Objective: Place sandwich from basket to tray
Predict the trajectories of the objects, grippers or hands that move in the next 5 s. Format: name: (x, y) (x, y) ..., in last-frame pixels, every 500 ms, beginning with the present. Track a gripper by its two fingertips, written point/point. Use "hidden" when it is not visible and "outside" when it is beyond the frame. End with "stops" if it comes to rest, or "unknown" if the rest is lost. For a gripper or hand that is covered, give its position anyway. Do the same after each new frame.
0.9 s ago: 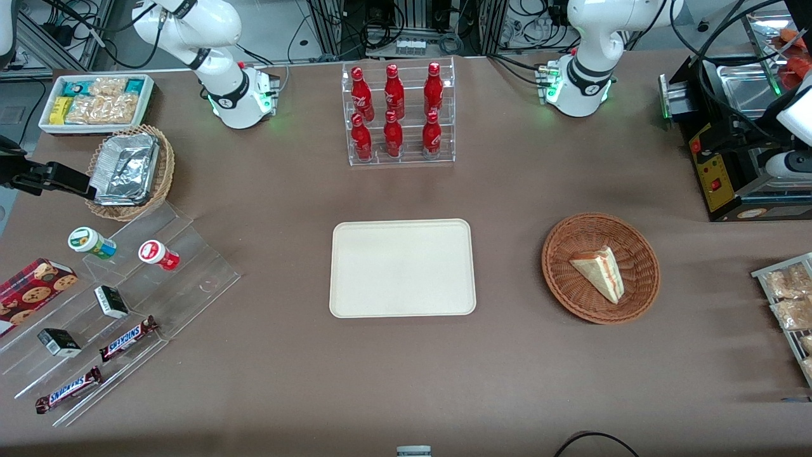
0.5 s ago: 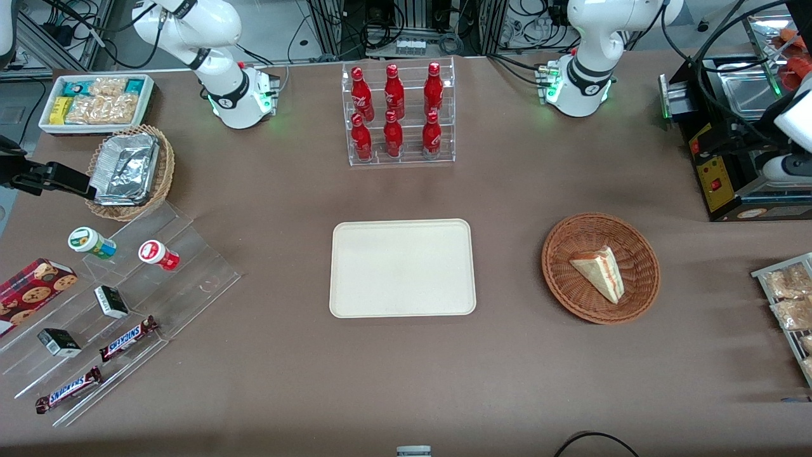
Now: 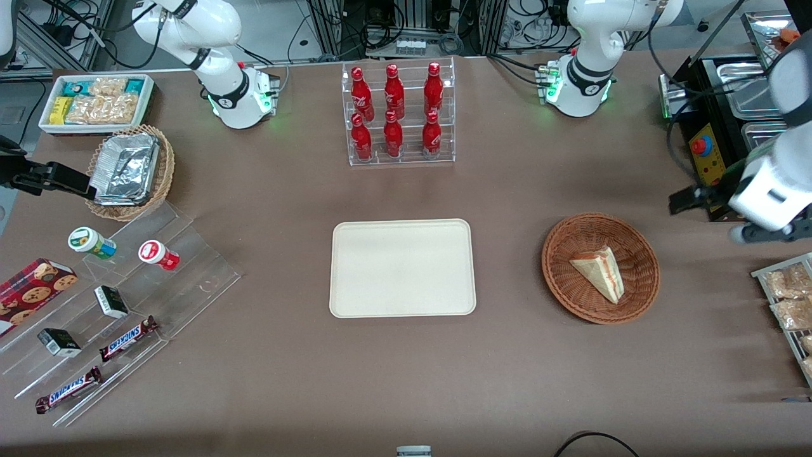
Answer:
triangular sandwich: (600, 272) (600, 272) (600, 272) (600, 272) (606, 269) (562, 262) (474, 267) (409, 272) (399, 270) (396, 264) (396, 263)
gripper: (671, 212)/(718, 206) (605, 255)/(638, 238) (593, 268)/(621, 249) (590, 273)/(611, 257) (600, 267)/(606, 262) (569, 242)/(578, 238) (461, 242)/(470, 240) (402, 255)/(410, 254) (397, 253)/(405, 253) (387, 249)/(413, 251) (432, 238)/(474, 232)

